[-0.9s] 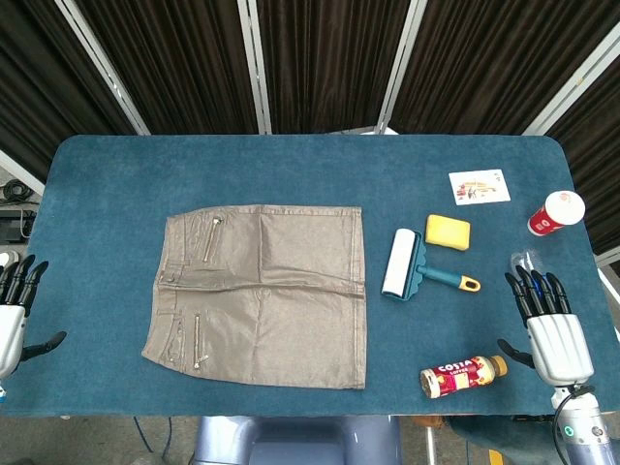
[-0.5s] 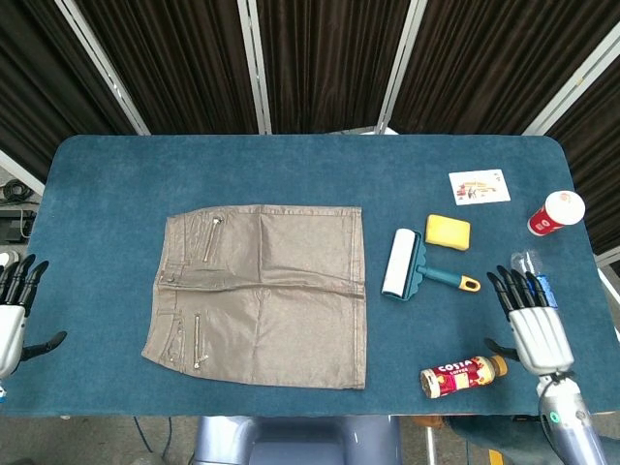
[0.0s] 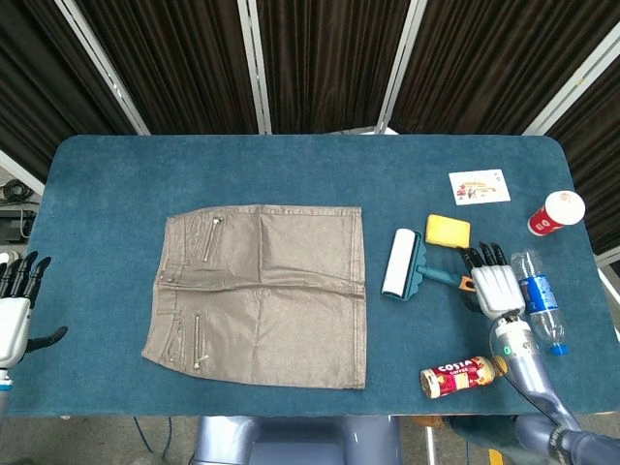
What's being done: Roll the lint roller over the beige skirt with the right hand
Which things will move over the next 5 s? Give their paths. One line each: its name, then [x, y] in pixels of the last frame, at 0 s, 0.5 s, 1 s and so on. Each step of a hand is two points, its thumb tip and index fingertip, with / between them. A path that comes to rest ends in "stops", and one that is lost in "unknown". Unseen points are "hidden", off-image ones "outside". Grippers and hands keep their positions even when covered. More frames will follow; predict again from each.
teal lint roller: [418, 268] [418, 268] [418, 268] [416, 264] [392, 265] [324, 310] [295, 330] [336, 304] [339, 305] [289, 346] [306, 325]
left robot hand: [66, 328]/[49, 258] [68, 326]/[51, 258] [68, 326]/[51, 257] [69, 327]/[53, 258] [71, 327]/[56, 258] [68, 327]/[52, 258] [67, 327]/[51, 258] [72, 328]/[57, 259] [75, 328]/[62, 259] [71, 328]/[56, 259] [70, 328]/[55, 260]
right robot hand: [461, 293]/[459, 249] [445, 286]/[438, 247] [443, 282]/[434, 256] [443, 278]/[436, 257] [423, 277]/[410, 257] [349, 307]/[338, 292] [313, 322]/[304, 310] [350, 300]/[344, 287] [354, 300]/[347, 288] [302, 338]/[294, 325] [318, 320]/[310, 307]

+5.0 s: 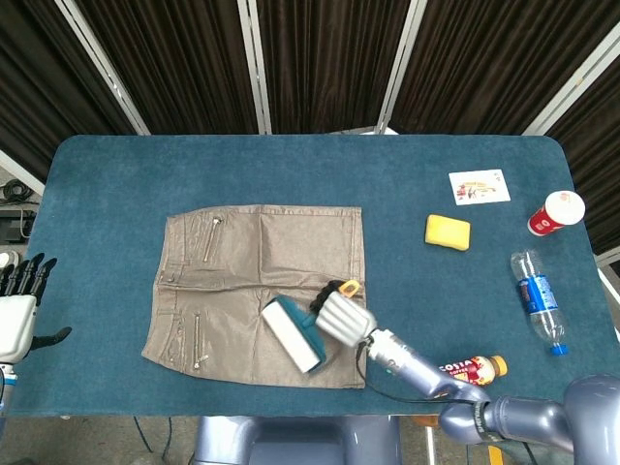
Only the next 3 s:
teal lint roller: [306, 325] [351, 297] [311, 324] [298, 336] [359, 298] [405, 272] [418, 266]
right robot hand: [318, 320]/[310, 307] [366, 293]/[359, 280] [324, 318]/[317, 305] [310, 329]/[302, 317] [373, 294]/[366, 281] [418, 271]/[411, 253] [430, 267]/[421, 243]

